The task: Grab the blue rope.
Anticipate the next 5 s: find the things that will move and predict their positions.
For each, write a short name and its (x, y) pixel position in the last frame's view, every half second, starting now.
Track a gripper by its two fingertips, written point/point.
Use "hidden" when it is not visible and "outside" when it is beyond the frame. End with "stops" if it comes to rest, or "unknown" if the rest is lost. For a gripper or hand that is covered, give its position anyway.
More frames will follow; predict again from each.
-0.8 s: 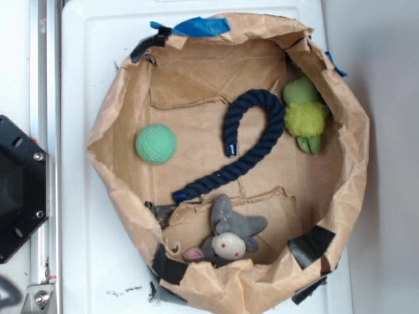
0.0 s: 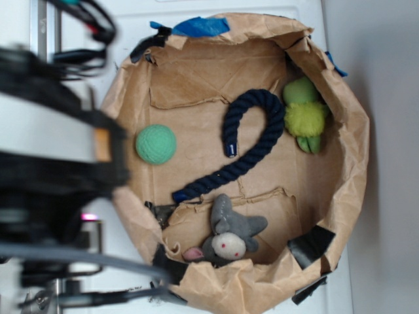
green ball: (156, 144) hidden hidden (156, 144) (156, 144) (156, 144) (156, 144) (156, 144) (156, 144) (157, 144) (165, 145)
robot's right gripper: (89, 140)/(88, 239) (176, 132)/(169, 215) (190, 132)/(180, 204) (192, 132)/(182, 204) (249, 110)/(252, 172) (259, 96)/(264, 156) (259, 92)/(263, 151) (263, 81)/(268, 138) (262, 76)/(267, 133) (254, 78)/(253, 133) (257, 73)/(257, 127)

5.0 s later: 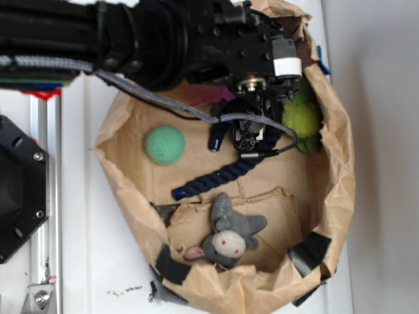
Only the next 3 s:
dark blue rope: (239, 143) (243, 145) (244, 147) (243, 148) (234, 150) (206, 151) (185, 149)
green ball: (165, 145) (190, 149) (194, 152) (193, 153) (180, 158) (170, 151) (173, 140)
robot's right gripper: (257, 73)/(257, 127) (264, 78)/(265, 132) (263, 91)/(264, 129) (264, 101)/(264, 126) (258, 103)/(259, 128) (201, 121)/(207, 152) (186, 116)/(195, 150)

